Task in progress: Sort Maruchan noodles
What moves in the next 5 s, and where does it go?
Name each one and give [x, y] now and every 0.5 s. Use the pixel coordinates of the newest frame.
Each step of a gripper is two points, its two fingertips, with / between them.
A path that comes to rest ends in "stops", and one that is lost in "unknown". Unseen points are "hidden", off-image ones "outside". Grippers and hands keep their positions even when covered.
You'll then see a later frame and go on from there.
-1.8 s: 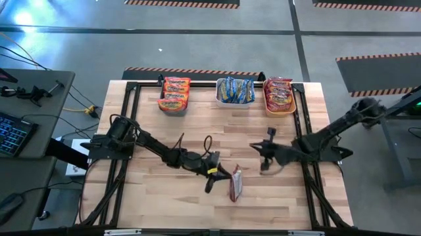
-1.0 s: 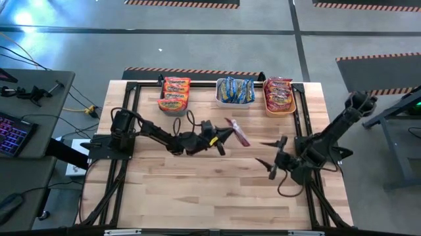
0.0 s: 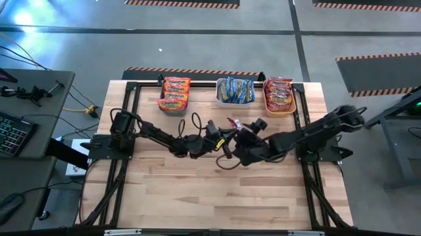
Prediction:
dark red snack packet: [241, 131] [256, 123] [271, 116] [281, 107] [280, 103] [280, 102] [280, 103] stops
robot's left gripper: [238, 129]/[238, 129] [239, 135]/[239, 135] [231, 135]/[235, 141] [215, 138]/[217, 143] stops
robot's right gripper: [234, 134]/[242, 124] [235, 135]/[238, 131] [247, 131]/[249, 127] [275, 112]/[275, 108] [284, 101]/[284, 97] [282, 104]/[281, 101] [281, 106]/[280, 103] [278, 106]/[278, 103] [279, 108]/[279, 104] [280, 107]/[280, 99] [288, 94]/[291, 91]

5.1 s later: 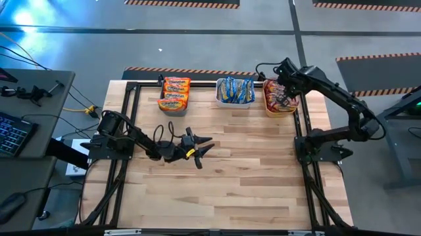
robot's left gripper: [213, 139]/[214, 145] [203, 136]/[204, 141] [199, 133]/[201, 138] [199, 133]/[201, 138] [198, 135]/[200, 140] [185, 138]/[185, 138] [174, 138]/[174, 138] [166, 124]/[166, 124] [165, 121]/[165, 121] [164, 114]/[164, 114] [164, 115]/[164, 115]
robot's right gripper: [290, 93]/[291, 91] [285, 101]/[285, 101] [279, 97]/[279, 97] [278, 105]/[278, 105] [271, 103]/[271, 103] [258, 112]/[258, 112] [260, 123]/[260, 123] [267, 126]/[267, 126] [264, 127]/[264, 127] [265, 120]/[265, 120] [264, 120]/[264, 120]

